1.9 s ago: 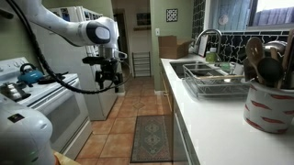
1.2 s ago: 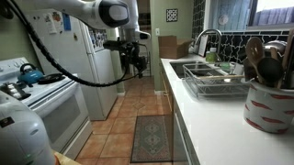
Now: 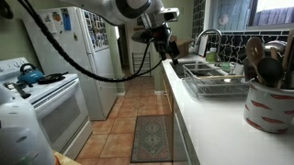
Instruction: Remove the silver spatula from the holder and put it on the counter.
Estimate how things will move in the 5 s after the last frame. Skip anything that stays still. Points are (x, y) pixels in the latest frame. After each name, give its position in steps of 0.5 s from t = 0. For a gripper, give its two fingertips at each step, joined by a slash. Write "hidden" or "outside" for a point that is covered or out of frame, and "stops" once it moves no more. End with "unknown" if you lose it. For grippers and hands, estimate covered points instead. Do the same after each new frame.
silver spatula with wooden handle: (260, 88) (260, 88) (260, 88) (260, 88) (260, 88) (260, 88) (260, 87) (260, 84) (260, 82) (265, 74) (270, 61)
gripper: (177, 64)/(166, 61) (195, 71)/(184, 66) (210, 71)/(199, 66) (225, 68)/(212, 64) (240, 65)/(225, 61) (243, 67)/(232, 63) (245, 68)/(237, 64) (244, 63)/(243, 63) (244, 58)/(244, 58) (253, 46)/(252, 46) (262, 28)/(262, 28)

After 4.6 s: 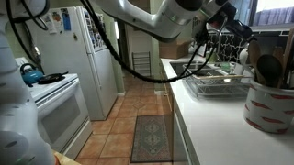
silver spatula with wooden handle: (266, 71) (271, 58) (272, 46) (270, 34) (266, 25) (254, 31) (241, 39) (228, 66) (216, 90) (215, 105) (219, 119)
gripper: (255, 42)/(254, 42) (264, 26)/(264, 26) (272, 8)/(272, 8) outside outside outside (226, 11)/(225, 12) (210, 39)/(210, 39) (200, 62)/(200, 62) (200, 76)/(200, 76) (202, 87)/(202, 88)

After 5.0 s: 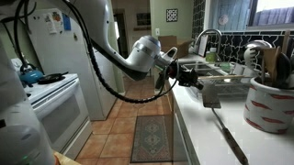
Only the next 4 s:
silver spatula with wooden handle: (219, 119) (220, 127) (221, 131) (222, 132) stops
gripper: (202, 87)/(202, 88) (204, 95)/(203, 95) (206, 101)/(206, 101) (208, 100)/(207, 101) (209, 101)/(206, 102) (210, 97)/(202, 101) (207, 91)/(195, 95) (192, 78)/(177, 80) (179, 72)/(163, 72)

